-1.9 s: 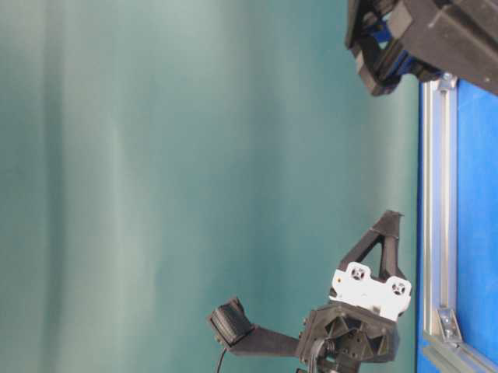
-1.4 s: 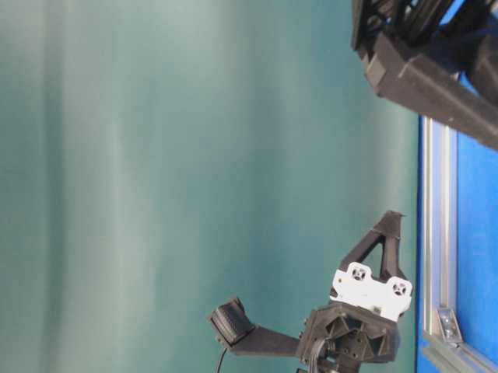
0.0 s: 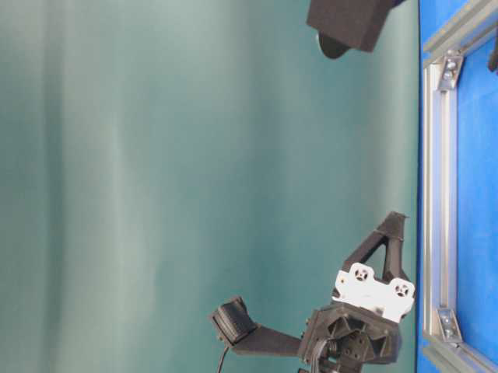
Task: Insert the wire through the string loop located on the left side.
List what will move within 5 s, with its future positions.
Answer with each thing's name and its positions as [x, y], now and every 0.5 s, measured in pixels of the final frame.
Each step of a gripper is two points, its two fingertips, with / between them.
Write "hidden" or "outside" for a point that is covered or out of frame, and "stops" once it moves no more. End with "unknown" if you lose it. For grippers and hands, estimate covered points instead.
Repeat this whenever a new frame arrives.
left gripper: [400, 214]/[397, 213] [400, 215]/[397, 213] [400, 215]/[397, 214] [402, 216]/[399, 214] [403, 216]/[400, 215] [405, 217]/[402, 215] [405, 217]/[402, 215] [405, 220]/[402, 218] stops

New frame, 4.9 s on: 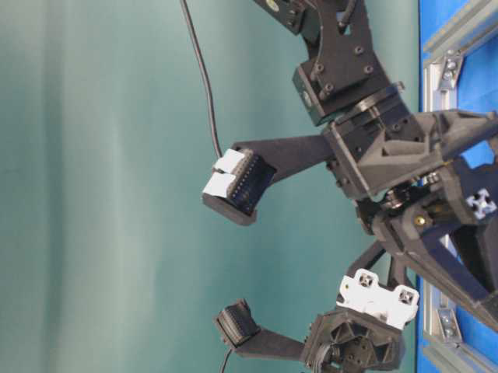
left gripper: [407, 222]/[404, 221] [407, 222]/[404, 221] [407, 222]/[404, 221] [408, 222]/[405, 221] [411, 227]/[408, 225] [414, 231]/[411, 229] [402, 266]/[399, 264] [386, 307]/[383, 305] outside outside outside

